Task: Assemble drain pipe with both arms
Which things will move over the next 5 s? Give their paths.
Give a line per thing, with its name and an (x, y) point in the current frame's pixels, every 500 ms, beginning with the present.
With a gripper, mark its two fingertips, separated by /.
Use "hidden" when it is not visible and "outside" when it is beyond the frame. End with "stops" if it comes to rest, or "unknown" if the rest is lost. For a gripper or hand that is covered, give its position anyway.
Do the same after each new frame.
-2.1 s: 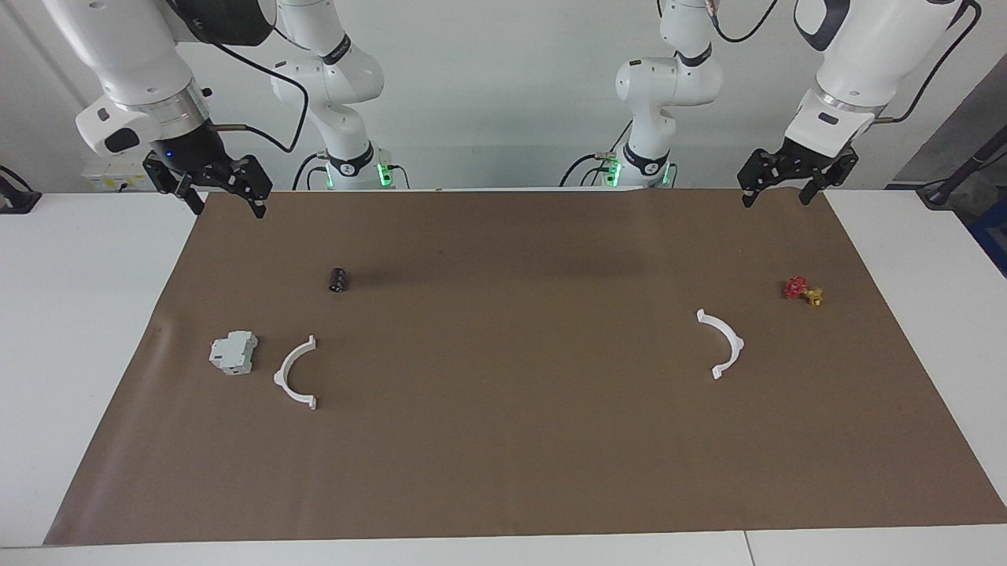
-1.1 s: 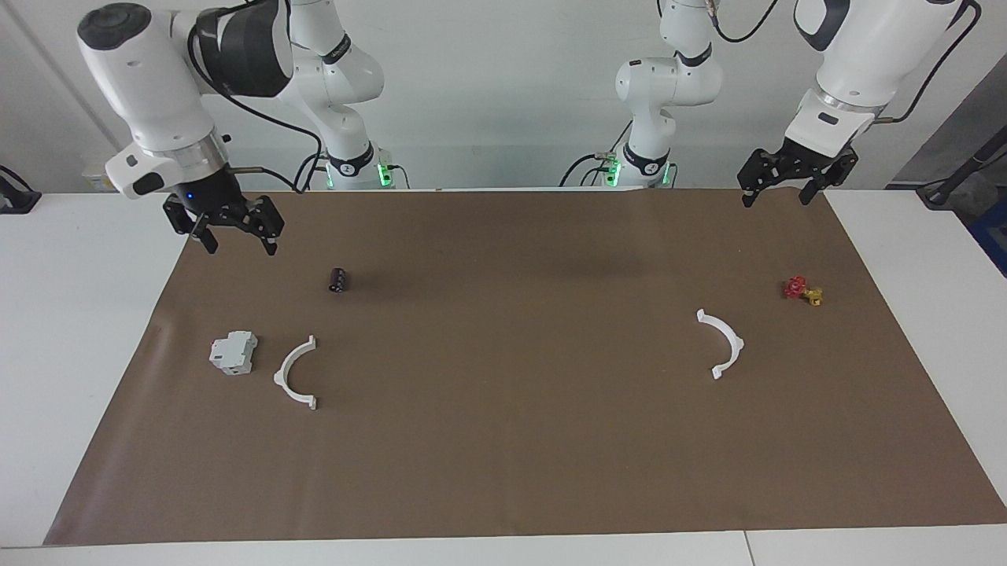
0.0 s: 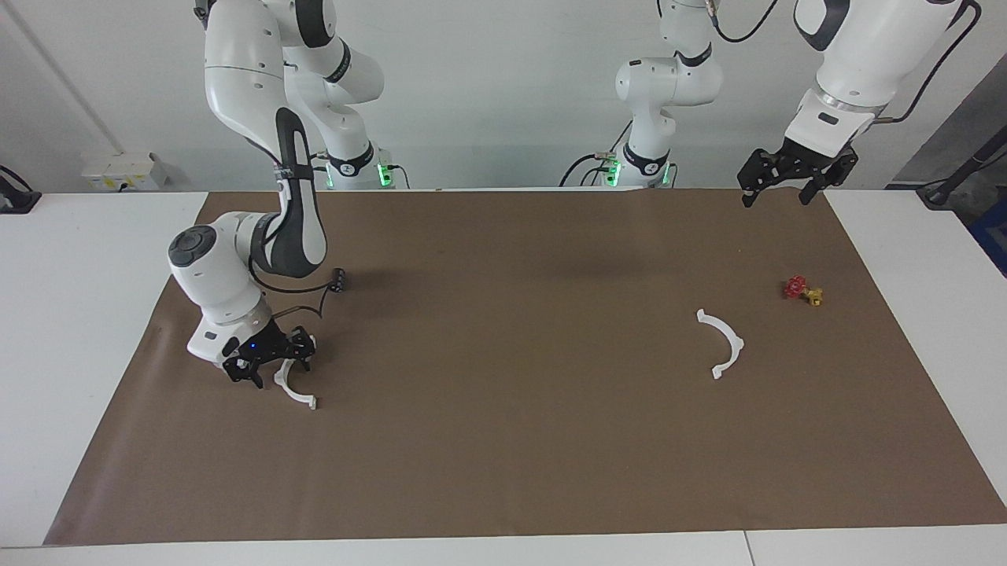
white half-ring pipe clamp: (294, 373) (294, 373) (294, 370) (309, 366) (377, 356) (472, 339) (505, 334) (509, 331) stops
robot's right gripper: (261, 384)/(305, 369) (257, 383)/(295, 368) (265, 384)/(296, 372) (282, 383)/(292, 378) (358, 368)/(369, 365) (464, 340)/(474, 340) (489, 338)/(499, 337) (490, 335)/(499, 335) (490, 335)/(499, 334) (493, 332)/(502, 332) (478, 330)/(517, 327)

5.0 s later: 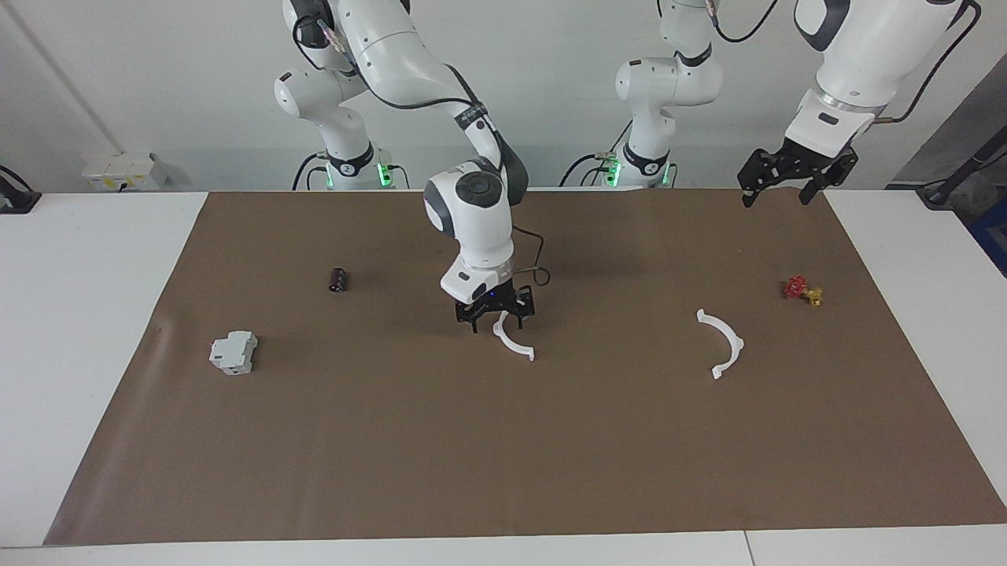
white half-ring pipe clamp: (722, 343) (722, 343) (722, 343) (722, 343) (722, 343) (722, 343) (721, 344) (703, 346) (626, 338) (574, 322) (546, 313)
robot's left gripper: (753, 200)/(807, 197) (747, 212)/(799, 208) (735, 281)/(777, 270) (720, 324)/(755, 312) (716, 333)/(749, 320) (714, 336)/(746, 324) (722, 336)/(733, 332) (702, 340)/(705, 339) (615, 326)/(618, 324) (566, 308)/(569, 307) (548, 307)/(551, 305)
robot's right gripper: (479, 331)/(517, 327) (390, 314)/(440, 316) (306, 272)/(358, 275) (248, 257)/(299, 257) (193, 257)/(247, 254) (177, 238)/(236, 238) (186, 227)/(247, 227) (177, 226)/(237, 228) (179, 219)/(239, 221) (183, 219)/(243, 221) (196, 214)/(254, 214)

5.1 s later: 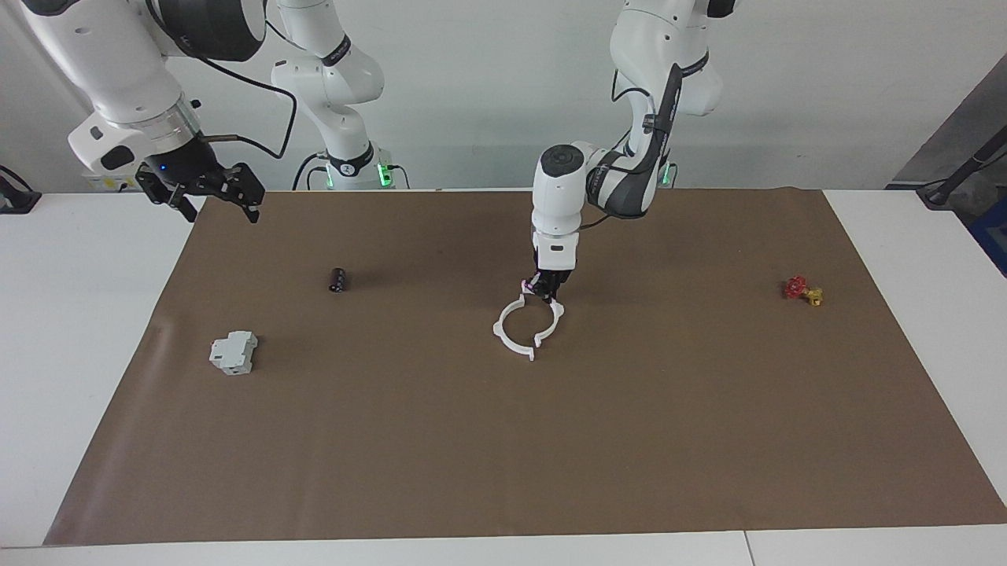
robot's left gripper: (549, 308)/(552, 306) (554, 313)/(556, 311) (556, 314)/(558, 313) (557, 315)/(559, 313) (561, 316)/(563, 314) (548, 316)/(550, 314) (548, 316)/(550, 314) (548, 317)/(551, 315) (548, 317)/(551, 315) (546, 319)/(553, 314) (534, 324)/(562, 303)

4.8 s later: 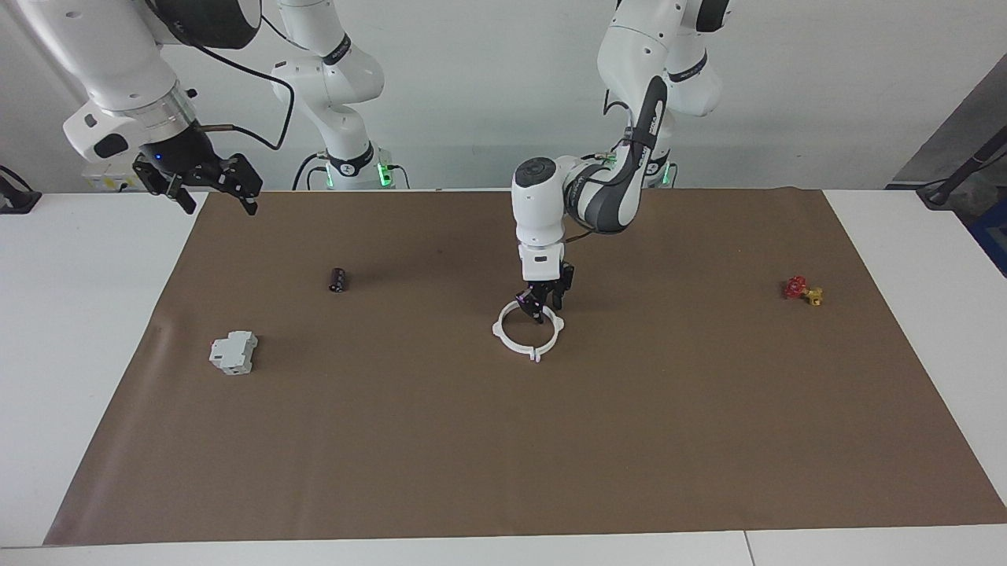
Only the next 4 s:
robot's left gripper: (538, 324)/(559, 307) (534, 324)/(563, 302) (553, 311)/(585, 288) (683, 257)/(725, 236) (797, 193)/(842, 180) (789, 192)/(836, 181) (770, 217)/(818, 208) (768, 204)/(820, 200) (752, 209)/(805, 205)

